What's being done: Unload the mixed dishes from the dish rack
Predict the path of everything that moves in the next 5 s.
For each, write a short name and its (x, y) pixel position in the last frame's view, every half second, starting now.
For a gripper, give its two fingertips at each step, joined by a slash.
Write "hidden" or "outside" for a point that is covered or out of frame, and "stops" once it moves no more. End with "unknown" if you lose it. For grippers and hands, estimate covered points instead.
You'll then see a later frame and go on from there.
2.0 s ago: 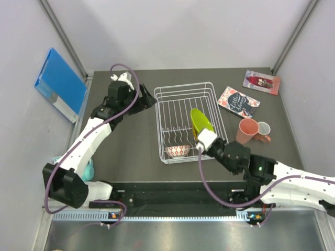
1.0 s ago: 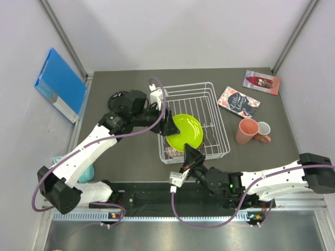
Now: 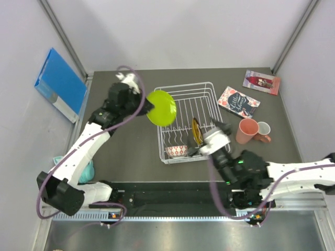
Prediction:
lime green plate: (161, 108) (125, 93) (122, 94) (123, 97) (124, 100) stops
robot's left gripper: (152, 106)/(153, 106) (117, 95)/(118, 94) (118, 96)/(118, 96) (117, 101)/(118, 101) (116, 109)/(121, 101) (109, 102)/(114, 92) (110, 109)/(115, 101) (133, 99)/(142, 92) (131, 108)/(140, 102) (131, 112)/(140, 106) (132, 114)/(141, 108)
robot's right gripper: (186, 131)/(209, 116) (205, 128)/(227, 117) (196, 134)/(218, 122) (191, 135)/(213, 123) (189, 136)/(210, 124) (189, 137)/(210, 125) (190, 139)/(210, 127) (195, 123)/(214, 113) (185, 129)/(198, 120) (186, 128)/(194, 124) (191, 129)/(192, 129)

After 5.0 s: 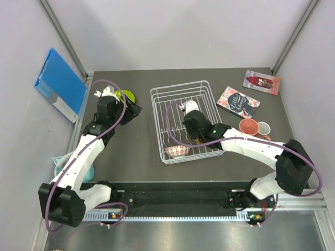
yellow patterned plate: (197, 131) (197, 128) (197, 128) hidden (195, 111) (192, 117) (182, 133) (172, 147) (171, 146) (170, 144) (142, 103)
red and blue patterned bowl: (177, 151) (183, 150) (184, 150) (184, 147) stops
robot's left gripper: (132, 114)/(141, 108) (135, 117)/(143, 111) (145, 122)/(152, 117) (148, 115)/(155, 110) (139, 101)/(149, 95) (140, 99)/(150, 95) (151, 113)/(160, 112) (155, 128)/(163, 130) (161, 141)/(162, 141) (161, 139)/(161, 140) (138, 101)/(138, 101)
robot's right gripper: (191, 129)/(192, 129) (192, 127)/(192, 127) (192, 129)/(192, 128) (188, 132)/(189, 131) (193, 122)/(193, 122) (190, 135)/(191, 135) (179, 156)/(179, 156) (174, 160)/(174, 160) (173, 159)/(173, 159) (172, 163)/(174, 149) (183, 132)/(206, 117)

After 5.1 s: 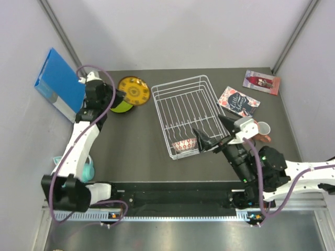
yellow patterned plate: (134, 91) (124, 90) (122, 96) (121, 102) stops
red and blue patterned bowl: (184, 145) (184, 145) (184, 145) (184, 145) (184, 145) (184, 145) (184, 145) (184, 145) (188, 144) stops
robot's left gripper: (125, 94)/(125, 94) (115, 94)/(115, 94) (114, 101)/(114, 100) (113, 107)/(115, 104) (112, 111)/(116, 102) (108, 114)/(114, 104) (155, 102)/(164, 98) (181, 138)/(188, 142) (180, 144)/(185, 149) (181, 140)/(187, 145) (187, 138)/(192, 143)
robot's right gripper: (194, 127)/(217, 115) (201, 131)/(222, 121) (200, 131)/(222, 122) (196, 132)/(218, 122) (193, 133)/(215, 123) (191, 134)/(212, 124) (190, 135)/(210, 125) (216, 118)/(238, 111) (205, 122)/(227, 114) (203, 124)/(225, 116) (202, 126)/(224, 117)

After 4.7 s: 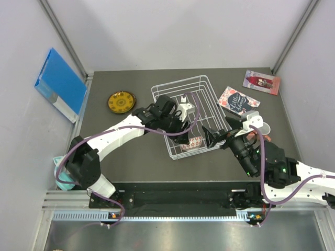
red and blue patterned bowl: (191, 143) (189, 145) (188, 148) (188, 143) (187, 128) (189, 131) (191, 133) (196, 94) (176, 135) (177, 131) (185, 134)
white wire dish rack: (192, 116) (190, 117) (183, 120) (182, 119) (180, 110) (181, 112) stops
robot's left gripper: (183, 138)/(189, 143) (188, 142)/(192, 146) (192, 148)/(192, 148) (193, 146)/(193, 146) (190, 130)/(190, 130) (193, 129)/(193, 129) (193, 132)/(193, 132) (197, 100)/(197, 100) (179, 150)/(179, 150) (181, 144)/(181, 144) (188, 149)/(188, 149)
robot's right gripper: (203, 124)/(225, 116) (202, 126)/(224, 118) (202, 126)/(223, 118) (202, 126)/(224, 118) (206, 125)/(227, 118) (206, 126)/(227, 119) (207, 126)/(228, 120) (210, 121)/(232, 118) (222, 89)/(245, 92) (187, 121)/(205, 115) (190, 128)/(201, 124)

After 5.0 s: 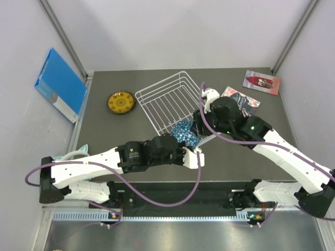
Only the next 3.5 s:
red and blue patterned bowl: (185, 134) (193, 132) (202, 129) (210, 154) (203, 158) (198, 161) stops
robot's left gripper: (189, 149)/(189, 149) (190, 148)/(190, 150) (170, 112)/(185, 130) (147, 103)/(167, 107) (147, 112)/(167, 113) (145, 116)/(165, 117) stops
robot's right gripper: (191, 128)/(200, 124) (195, 127)/(196, 127) (210, 120)/(211, 120) (221, 148)/(221, 148) (210, 157)/(210, 157) (204, 156)/(209, 157) (200, 154)/(214, 154) (205, 129)/(221, 128)

